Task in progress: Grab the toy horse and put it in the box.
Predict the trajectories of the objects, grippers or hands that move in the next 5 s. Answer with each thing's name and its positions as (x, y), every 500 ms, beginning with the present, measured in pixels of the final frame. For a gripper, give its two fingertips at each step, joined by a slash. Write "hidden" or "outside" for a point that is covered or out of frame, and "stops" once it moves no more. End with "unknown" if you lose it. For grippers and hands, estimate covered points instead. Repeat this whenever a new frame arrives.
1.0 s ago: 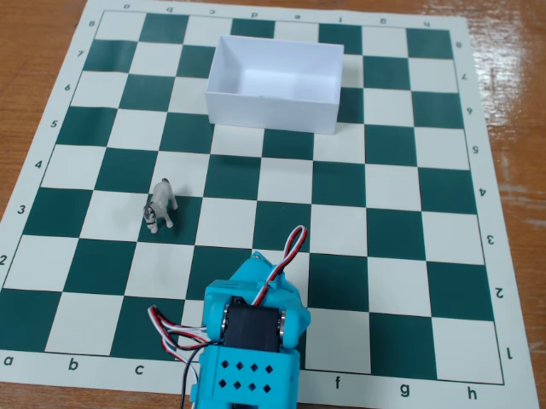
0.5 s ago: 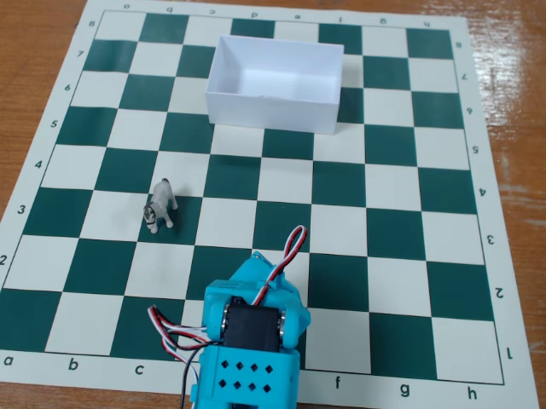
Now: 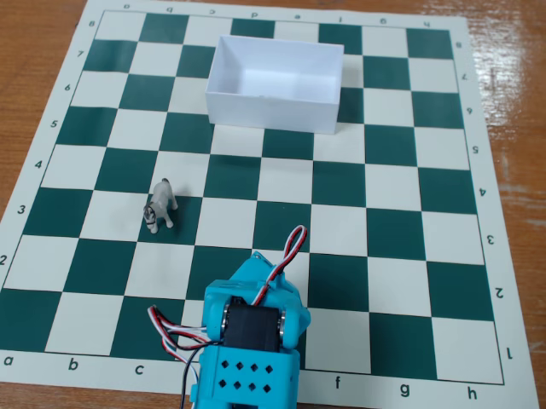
gray toy horse: (160, 204) (160, 204) (160, 204) (160, 204) (160, 204) hidden hidden hidden (195, 115) (261, 69) hidden
gripper: outside outside outside outside/(258, 377) (219, 333)/(217, 275) (210, 307)/(208, 258) (197, 291)/(196, 245) (186, 290)/(186, 281) (196, 254)/(196, 251) (259, 107)/(259, 103) (281, 88)/(281, 83)

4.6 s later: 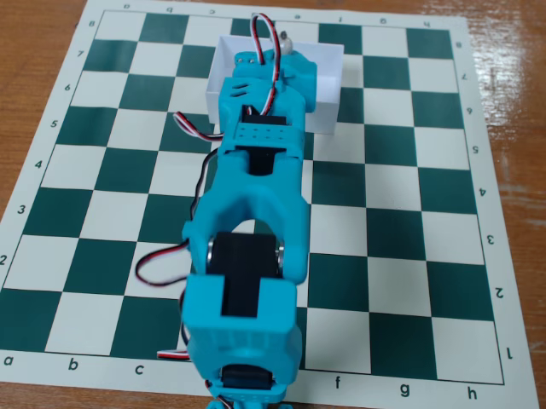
gray toy horse: (277, 57) hidden hidden hidden (265, 84) stops
gripper: (269, 99)/(270, 96) (282, 85)/(282, 81) (281, 82)/(286, 34) (276, 114)/(276, 112) (252, 395)/(252, 395) outside stops

